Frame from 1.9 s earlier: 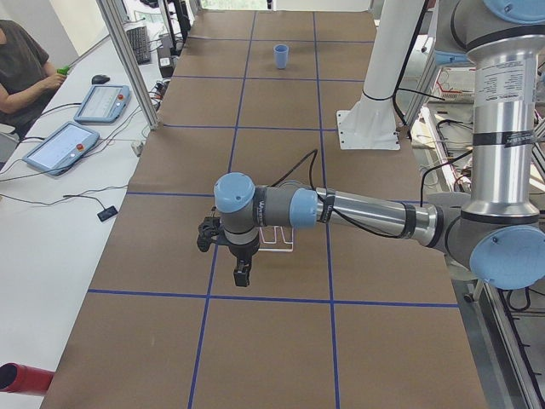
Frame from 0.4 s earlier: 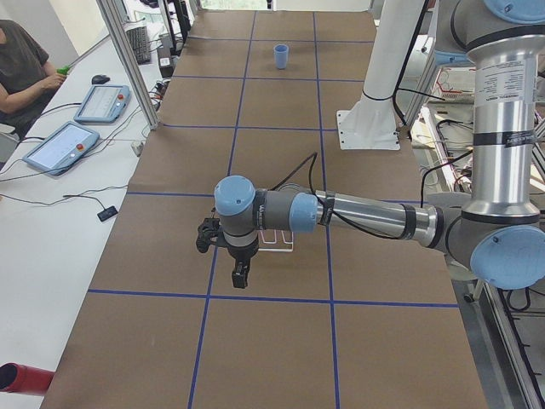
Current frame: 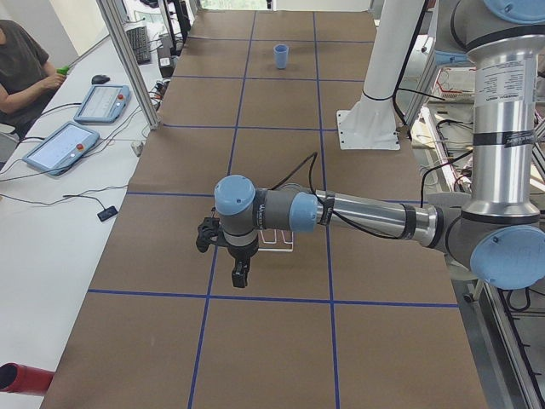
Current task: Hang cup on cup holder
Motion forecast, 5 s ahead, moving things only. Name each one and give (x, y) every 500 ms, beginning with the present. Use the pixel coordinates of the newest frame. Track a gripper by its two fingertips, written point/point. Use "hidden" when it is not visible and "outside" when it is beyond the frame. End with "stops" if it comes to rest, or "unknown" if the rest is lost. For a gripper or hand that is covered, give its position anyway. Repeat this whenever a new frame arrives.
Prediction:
light blue cup: (281, 56) (281, 56) (281, 56) (281, 56) (281, 56) (281, 56) (281, 56) (281, 55) (280, 54) (280, 53) (272, 50)
robot's left gripper: (243, 284)/(251, 255) (243, 283)/(250, 255) (243, 282)/(250, 253) (244, 282)/(251, 254) (244, 283)/(251, 255) (244, 283)/(251, 255) (244, 284)/(251, 255) (244, 284)/(251, 255) (244, 284)/(251, 255) (244, 282)/(251, 254) (239, 268)/(247, 240)
robot's right gripper: (267, 8)/(266, 1) (267, 7)/(265, 0) (265, 11)/(262, 5) (266, 25)/(260, 19) (275, 34)/(268, 28) (280, 39)/(272, 34) (282, 45)/(274, 40) (281, 48)/(274, 44) (280, 49)/(274, 45) (276, 46)/(276, 45) (271, 39)/(271, 39)

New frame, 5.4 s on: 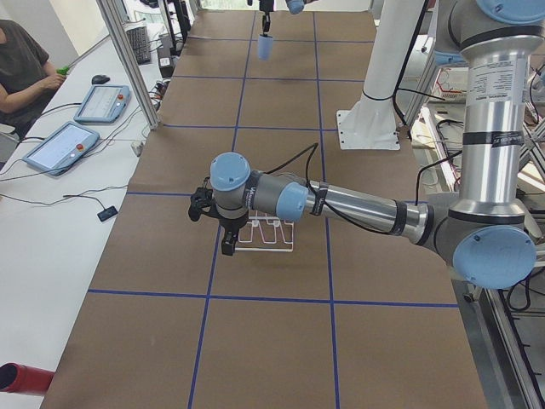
light blue cup: (265, 48) (259, 53) (255, 58) (264, 63) (272, 66) (278, 58) (279, 54) (279, 51) (282, 50) (285, 50) (289, 50)
robot's left gripper: (229, 248)/(238, 221) (223, 217)/(230, 192) (224, 175)/(226, 151) (234, 136)/(232, 113) (250, 118)/(244, 95) (253, 110)/(244, 88) (267, 94)/(256, 73) (279, 80)/(268, 61) (283, 77)/(271, 59) (290, 73)/(277, 55) (294, 68)/(281, 51)
robot's right gripper: (262, 39)/(262, 39) (255, 42)/(255, 42) (258, 53)/(258, 53) (264, 62)/(265, 62) (274, 64)/(274, 64) (281, 59)/(281, 59) (282, 53)/(282, 53) (283, 51)/(283, 52) (286, 49)/(287, 50) (291, 50)/(292, 51) (292, 51)/(293, 51)

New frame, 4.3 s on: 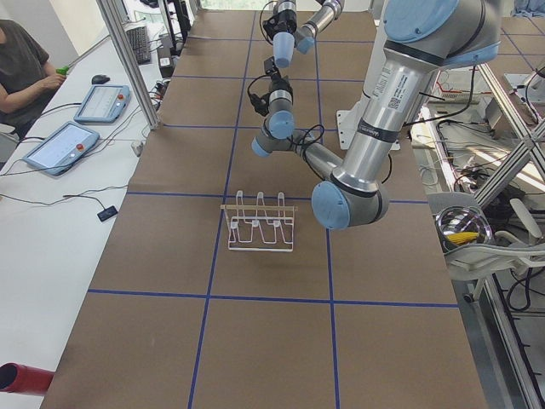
light blue cup: (284, 49) (288, 50) (291, 50) (292, 50) (292, 50) (293, 51) (286, 52) (264, 54) (243, 59) (230, 80) (224, 122)
robot's left gripper: (288, 74)/(275, 56) (293, 69)/(280, 52) (296, 68)/(283, 51) (297, 66)/(283, 49) (296, 65)/(283, 50) (295, 64)/(285, 51) (296, 67)/(285, 54) (282, 64)/(272, 51) (249, 70)/(241, 53) (215, 99)/(210, 79) (206, 144)/(204, 124)
robot's right gripper: (290, 50)/(290, 51) (292, 50)/(292, 51) (294, 52)/(295, 53) (296, 53)/(296, 54) (297, 54)/(298, 55) (295, 51)/(297, 54) (285, 33)/(294, 52) (277, 24)/(283, 43) (264, 23)/(266, 38) (248, 25)/(248, 33) (244, 26)/(241, 25)

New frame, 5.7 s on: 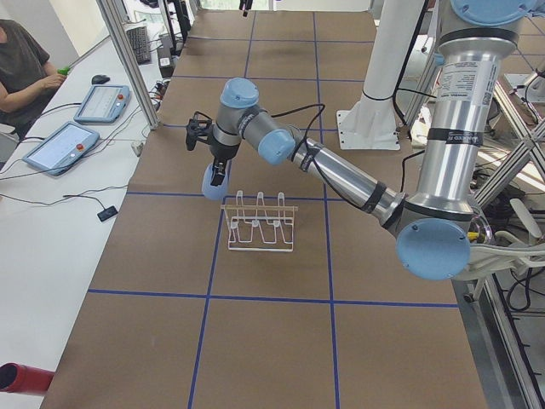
light blue cup: (215, 181) (228, 177) (240, 172) (244, 173) (241, 178) (239, 183) (238, 186) (238, 189) (238, 190) stops
robot's left gripper: (211, 184)/(214, 167) (225, 182)/(226, 165) (239, 172)/(239, 156) (241, 175)/(242, 160) (238, 182)/(240, 167) (236, 185)/(237, 170) (234, 187)/(236, 172) (234, 189)/(236, 175) (233, 193)/(235, 178) stops

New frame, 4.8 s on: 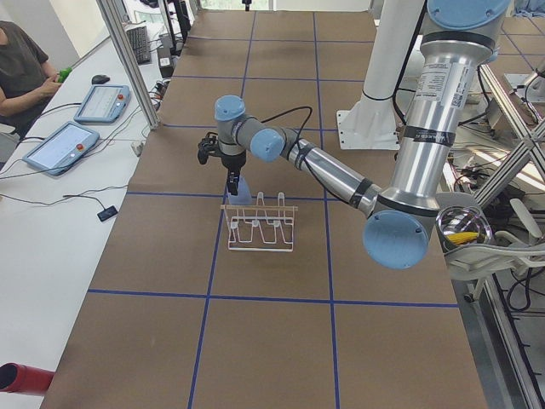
light blue cup: (239, 192) (241, 195) (242, 199) stops
robot's left gripper: (234, 194)/(237, 179) (234, 194)/(237, 175) (234, 186)/(239, 166) (220, 212)/(232, 192) (218, 258)/(228, 232) (223, 262)/(230, 235) (224, 260)/(231, 232) stops

